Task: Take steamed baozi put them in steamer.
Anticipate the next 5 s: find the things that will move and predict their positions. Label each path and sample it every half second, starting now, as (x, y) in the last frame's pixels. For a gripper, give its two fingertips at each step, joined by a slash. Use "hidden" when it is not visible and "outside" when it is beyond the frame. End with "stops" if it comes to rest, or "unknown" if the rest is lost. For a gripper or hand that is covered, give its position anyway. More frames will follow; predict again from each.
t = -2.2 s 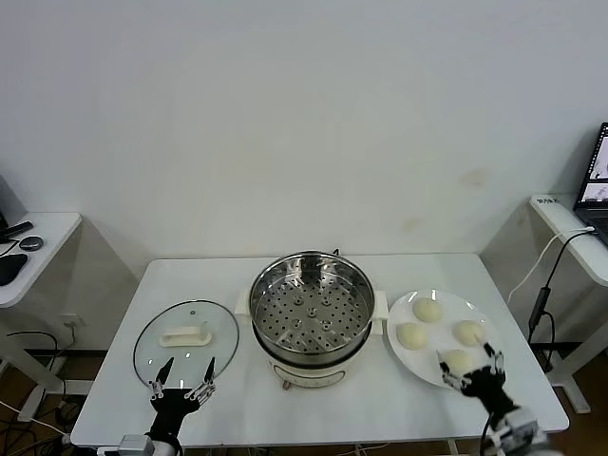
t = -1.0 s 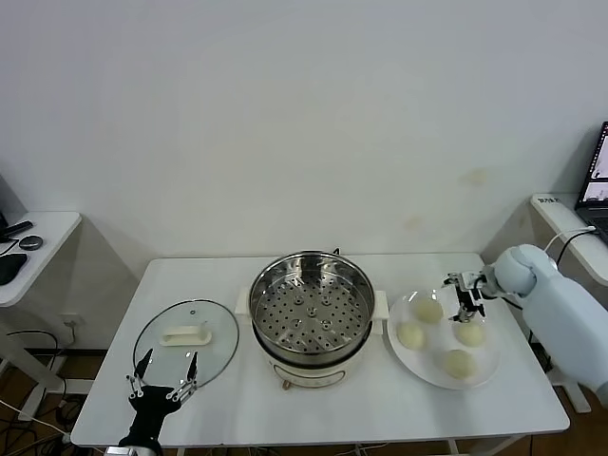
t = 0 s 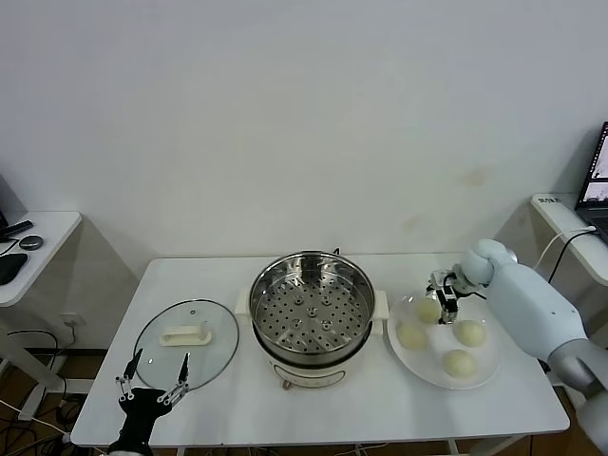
white steamed baozi: (427, 310) (426, 308) (417, 270) (360, 266) (312, 266) (307, 277) stops
white steamed baozi: (411, 335) (411, 335) (411, 335) (411, 335) (411, 335) (411, 335) (411, 335) (411, 335) (411, 335) (411, 335) (410, 323)
left gripper: (143, 348)/(187, 352) (142, 345)/(187, 351) (146, 340)/(192, 347) (143, 336)/(189, 341) (140, 333)/(186, 337) (137, 334)/(184, 338) (137, 332)/(184, 336) (137, 327)/(185, 332) (133, 328)/(181, 332) stops
right gripper: (422, 298)/(436, 324) (423, 299)/(430, 316) (414, 258)/(425, 278) (354, 255)/(370, 271) (303, 256)/(325, 270) (291, 267)/(322, 285) (296, 256)/(335, 278) (352, 247)/(384, 280) (408, 279)/(428, 314) (413, 308)/(429, 339) (408, 305)/(422, 334)

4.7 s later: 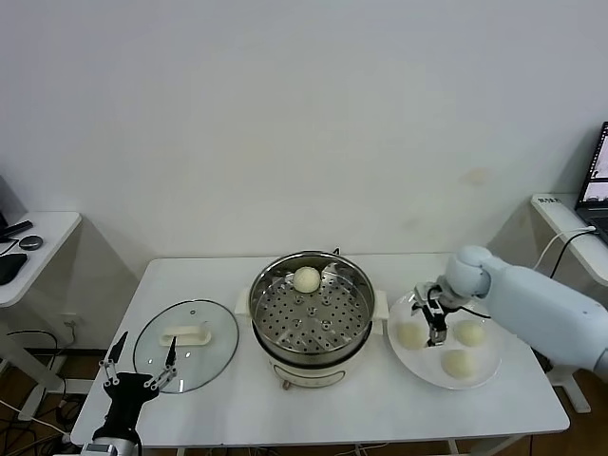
white steamed baozi: (411, 335) (410, 315) (408, 294) (388, 284) (337, 290) (287, 296) (275, 305) stops
left gripper: (127, 331)/(175, 335) (129, 325)/(177, 330) (131, 319)/(180, 324) (130, 315)/(179, 320) (123, 313)/(173, 319) (117, 312)/(167, 317) (114, 310)/(165, 314) (119, 306)/(169, 311) (124, 310)/(175, 315) (121, 312)/(172, 318) (118, 315)/(169, 320)
right gripper: (409, 316)/(425, 347) (408, 298)/(421, 326) (406, 280)/(417, 305) (385, 271)/(395, 295) (335, 278)/(344, 301) (285, 284)/(293, 308) (273, 290)/(281, 316) (309, 260)/(329, 296) (413, 285)/(433, 322) (428, 308)/(445, 341) (442, 332)/(457, 361)

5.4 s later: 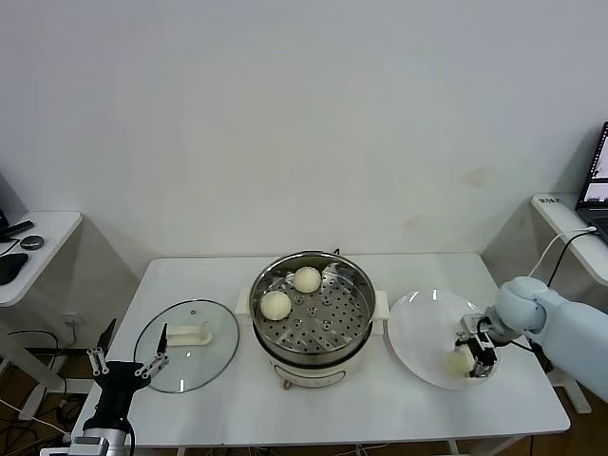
white steamed baozi: (459, 363) (428, 320) (396, 277) (362, 279) (326, 312) (312, 325) stops
left gripper: (116, 317)/(166, 322) (115, 314)/(166, 319) (114, 311)/(165, 316) (112, 311)/(163, 315) (108, 312)/(159, 316) (110, 310)/(161, 315) (117, 307)/(167, 312) (123, 305)/(172, 311) (123, 309)/(172, 315) (123, 313)/(173, 319) (123, 314)/(173, 321)
right gripper: (453, 351)/(466, 376) (423, 308)/(435, 330) (393, 265)/(404, 284) (357, 268)/(371, 285) (318, 303)/(337, 317) (317, 304)/(340, 324) (342, 283)/(369, 314) (370, 270)/(398, 309) (410, 288)/(433, 322) (450, 305)/(467, 336) (465, 316)/(477, 342)

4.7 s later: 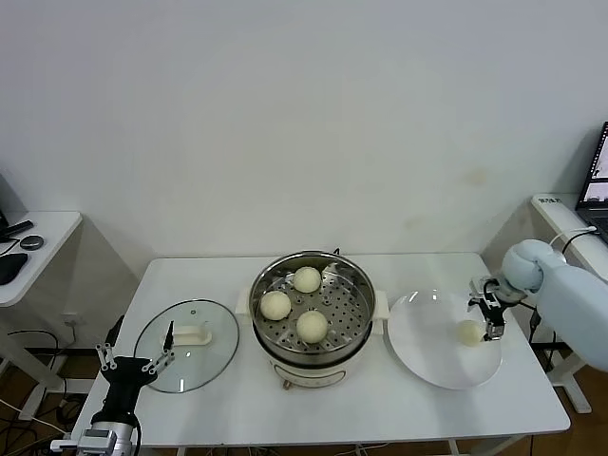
white steamed baozi: (469, 333) (469, 333) (470, 320) (425, 283) (364, 272) (343, 288) (339, 295) stops
left gripper: (123, 314)/(173, 320) (123, 314)/(173, 321) (123, 312)/(173, 318) (127, 308)/(176, 314) (125, 308)/(174, 313) (120, 309)/(170, 313) (119, 308)/(168, 313) (121, 309)/(171, 314) (127, 313)/(176, 318) (134, 317)/(182, 322) (133, 321)/(177, 332)
right gripper: (466, 312)/(481, 341) (464, 320)/(475, 342) (465, 311)/(473, 330) (422, 271)/(430, 290) (360, 259)/(369, 278) (338, 275)/(348, 294) (333, 280)/(344, 302) (334, 278)/(351, 295) (343, 276)/(368, 270) (353, 275)/(384, 244) (431, 317)/(475, 307)

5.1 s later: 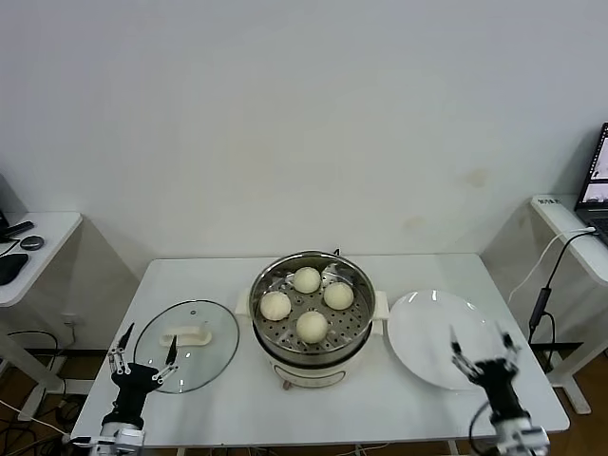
glass lid with cream handle: (186, 346) (186, 346) (186, 346) (186, 346) (183, 346) (167, 331) (150, 316) (211, 307) (271, 297) (305, 298) (313, 301)
left gripper: (133, 322)/(176, 334) (168, 321)/(183, 344) (175, 311)/(181, 334) (181, 307)/(181, 334) (179, 314)/(178, 324) (157, 296)/(157, 305) (135, 277)/(137, 287) (200, 267)/(201, 277) (265, 257)/(265, 266) (300, 256)/(299, 267) (307, 260)/(307, 270)
right gripper: (450, 328)/(497, 324) (498, 362)/(545, 364) (501, 374)/(549, 378) (497, 381)/(545, 384) (488, 380)/(535, 381) (471, 379)/(517, 377) (454, 377)/(499, 372) (440, 380)/(483, 374) (426, 383)/(468, 376) (422, 385)/(463, 378) (420, 386)/(461, 379)

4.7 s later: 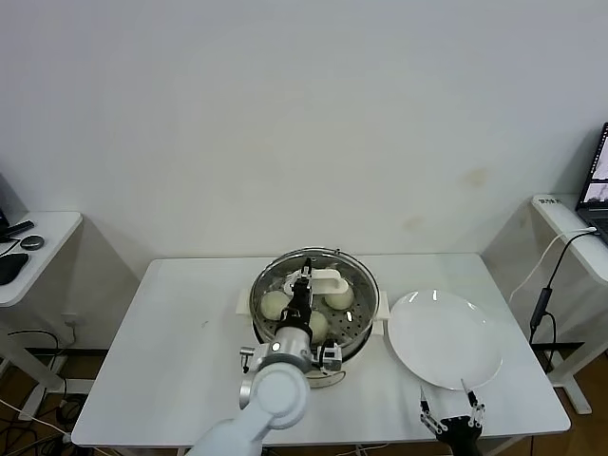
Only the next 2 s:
left gripper: (309, 257)/(308, 268) (306, 262)/(306, 272) (306, 262)/(306, 272) (279, 277)/(297, 294) (251, 292)/(288, 317)

